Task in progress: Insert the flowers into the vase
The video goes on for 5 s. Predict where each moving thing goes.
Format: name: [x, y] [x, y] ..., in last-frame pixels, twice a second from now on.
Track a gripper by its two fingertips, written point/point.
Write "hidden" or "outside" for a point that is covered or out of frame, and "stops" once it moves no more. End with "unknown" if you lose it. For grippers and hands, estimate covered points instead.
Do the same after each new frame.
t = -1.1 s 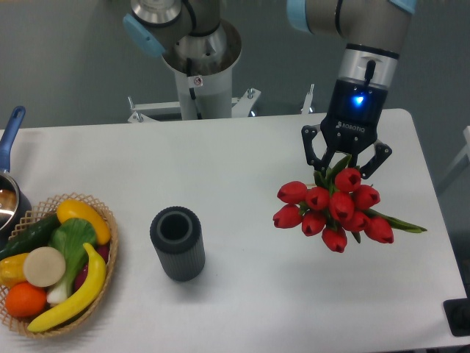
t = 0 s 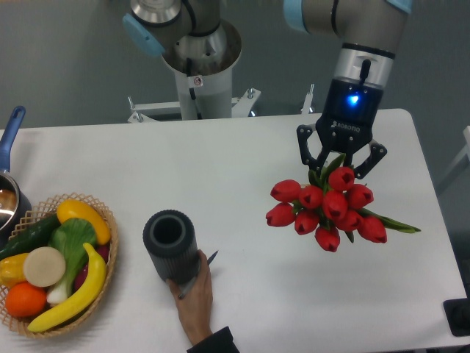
red tulip bouquet: [330, 205] [283, 198] [198, 207] [125, 204] [89, 201] [109, 198] [123, 204] [127, 214] [143, 227] [156, 236] [160, 238]
dark gray ribbed vase: [172, 247] [169, 256] stops
gripper: [337, 199]/[315, 193] [305, 194]/[283, 185] [225, 222]/[205, 209] [159, 228]/[142, 209] [114, 233]/[102, 212] [132, 231]/[119, 210] [144, 231]/[131, 210] [142, 236]/[130, 216] [153, 243]/[141, 223] [167, 250]/[155, 231] [167, 251]/[155, 232]

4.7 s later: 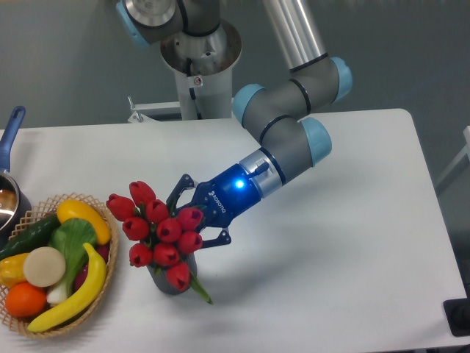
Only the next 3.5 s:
red tulip bouquet: [159, 238] [161, 238] [164, 238] [168, 237] [157, 239] [146, 235] stops
gripper: [167, 250]/[155, 231] [167, 251]/[155, 232] [169, 253]/[155, 231] [181, 259]/[156, 221] [192, 260]/[162, 221] [208, 250]/[174, 216] [266, 222]/[227, 199] [342, 169]/[297, 159]

